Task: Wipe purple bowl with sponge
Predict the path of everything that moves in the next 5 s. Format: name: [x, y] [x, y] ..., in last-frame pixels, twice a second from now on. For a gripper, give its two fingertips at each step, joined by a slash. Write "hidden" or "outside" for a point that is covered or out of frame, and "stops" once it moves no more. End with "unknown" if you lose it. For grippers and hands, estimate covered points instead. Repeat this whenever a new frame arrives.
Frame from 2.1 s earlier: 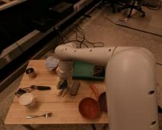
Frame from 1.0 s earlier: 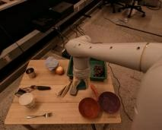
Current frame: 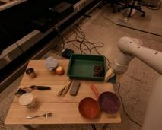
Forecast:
green and yellow sponge: [112, 78] [112, 74] [106, 80] [106, 80] [106, 80] [106, 85] [106, 94] [108, 104] [108, 106] [109, 111] [113, 112]
robot's right gripper: [112, 80]/[113, 80] [112, 76]/[113, 76] [106, 82]/[107, 82] [106, 82]/[107, 83] [106, 82]/[107, 83] [106, 84]/[107, 84] [106, 99]/[107, 99] [109, 108]/[110, 108] [108, 109]/[110, 109] [110, 117]/[111, 117] [114, 117]/[115, 117]

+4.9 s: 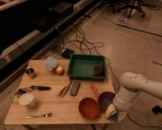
green and yellow sponge: [113, 113] [115, 111] [117, 109] [117, 105] [112, 102] [107, 103] [104, 107] [107, 112] [112, 114] [115, 113] [117, 110]
purple bowl: [109, 102] [109, 103] [111, 104] [113, 105] [113, 107] stops
robot's right gripper: [113, 117]/[114, 118] [116, 117]/[117, 117] [117, 114]/[118, 114] [117, 109]/[118, 109] [112, 106]/[113, 107] [107, 107]/[108, 108] [105, 112]/[106, 112] [108, 117]/[109, 118] [113, 120]/[114, 120] [116, 118]/[117, 118] [119, 116]/[120, 116]

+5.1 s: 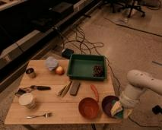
green and yellow sponge: [118, 110] [116, 108] [113, 107] [108, 108] [107, 113] [114, 117] [117, 115] [117, 110] [115, 106] [113, 102] [109, 103]
purple bowl: [113, 107] [113, 107] [113, 107] [113, 107] [111, 105] [111, 105] [111, 105] [112, 106] [115, 108] [117, 109] [117, 109]
robot's right gripper: [119, 115]/[120, 115] [117, 113]/[118, 113] [114, 112]/[115, 112] [109, 112]/[110, 112] [107, 118]/[108, 118] [114, 122]/[116, 123] [118, 121]/[119, 121] [121, 116]/[122, 116] [120, 110]/[121, 110] [114, 106]/[115, 106] [109, 108]/[110, 108]

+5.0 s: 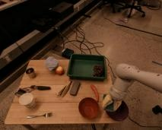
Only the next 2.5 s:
green and yellow sponge: [109, 103] [108, 109] [112, 113] [118, 116] [122, 116] [125, 115]
robot's right gripper: [109, 108]/[110, 108] [109, 113]/[110, 113] [113, 119]/[114, 119] [118, 122]/[119, 122] [123, 121]/[125, 122] [126, 117]/[128, 118]

